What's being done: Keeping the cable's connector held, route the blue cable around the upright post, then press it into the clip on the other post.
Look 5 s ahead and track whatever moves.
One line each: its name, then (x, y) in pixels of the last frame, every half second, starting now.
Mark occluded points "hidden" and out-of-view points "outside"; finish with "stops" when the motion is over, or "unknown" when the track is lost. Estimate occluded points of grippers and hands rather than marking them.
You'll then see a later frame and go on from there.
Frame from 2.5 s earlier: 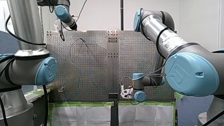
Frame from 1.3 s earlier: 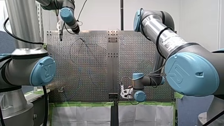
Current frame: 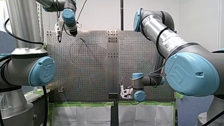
robot's left gripper: (75, 32) (75, 32) (76, 33) (83, 36) (90, 35) (92, 40) (92, 44) (91, 42) (93, 44) (92, 48) (93, 50)

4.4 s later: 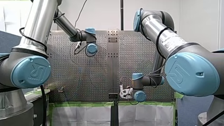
robot's left gripper: (93, 47) (92, 49) (91, 49) (88, 49) (88, 51) (89, 56) (89, 60) (90, 64) (91, 68) (91, 71) (91, 76)

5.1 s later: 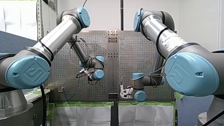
robot's left gripper: (91, 78) (93, 87) (98, 90) (102, 92) (105, 93) (109, 90) (112, 91) stops

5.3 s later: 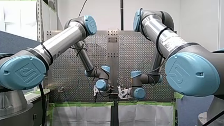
thin blue cable: (88, 71) (88, 71) (88, 71) (89, 71) (89, 71) (90, 71) (91, 71) (92, 71) stops
robot's left gripper: (111, 90) (113, 89) (114, 88) (114, 88) (114, 88) (115, 88) (115, 87) (116, 87) (116, 88) (118, 88) (118, 85)
robot's right gripper: (127, 91) (127, 91) (127, 91) (128, 91) (131, 91) (133, 90) (135, 90) (137, 88) (138, 87) (141, 86) (142, 85)

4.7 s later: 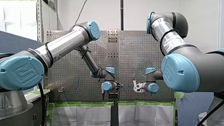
robot's left gripper: (119, 86) (117, 84) (116, 86) (116, 87) (115, 85) (116, 85) (116, 85) (116, 88) (116, 88) (117, 90) (120, 88)

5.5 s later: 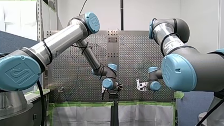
robot's left gripper: (121, 88) (121, 88) (120, 86) (120, 80) (121, 75) (116, 71) (111, 68) (105, 66) (100, 67) stops

